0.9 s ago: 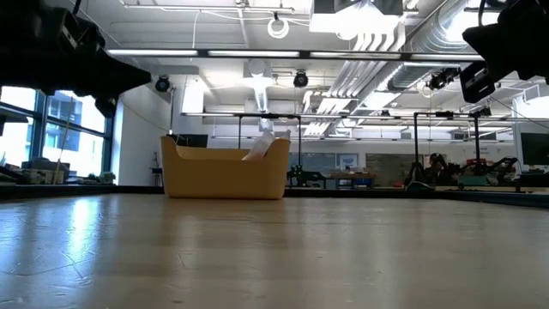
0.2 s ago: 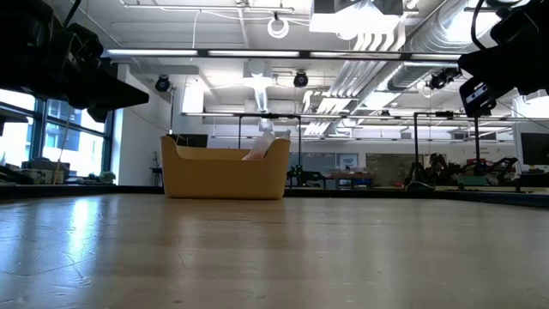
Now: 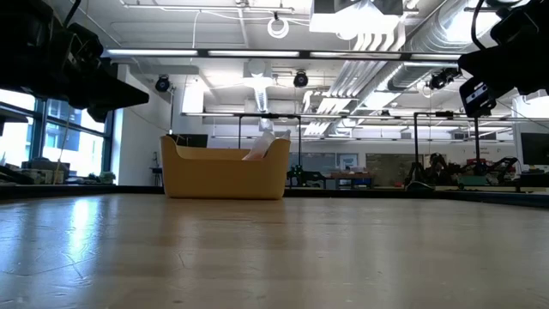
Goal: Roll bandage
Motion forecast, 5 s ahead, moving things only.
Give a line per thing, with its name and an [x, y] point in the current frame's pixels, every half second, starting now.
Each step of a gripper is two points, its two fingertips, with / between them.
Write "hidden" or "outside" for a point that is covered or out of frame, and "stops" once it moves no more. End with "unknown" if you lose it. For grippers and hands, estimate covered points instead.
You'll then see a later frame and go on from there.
robot's left gripper: [149, 99]/[149, 99] [145, 59]/[145, 59] [148, 70]/[148, 69] [148, 69]/[148, 69] [146, 66]/[146, 66] [147, 83]/[147, 83] stops
robot's right gripper: [460, 64]/[460, 64] [431, 76]/[431, 76] [418, 92]/[418, 92] [418, 92]/[418, 92] [462, 43]/[462, 43] [430, 92]/[430, 92] stops

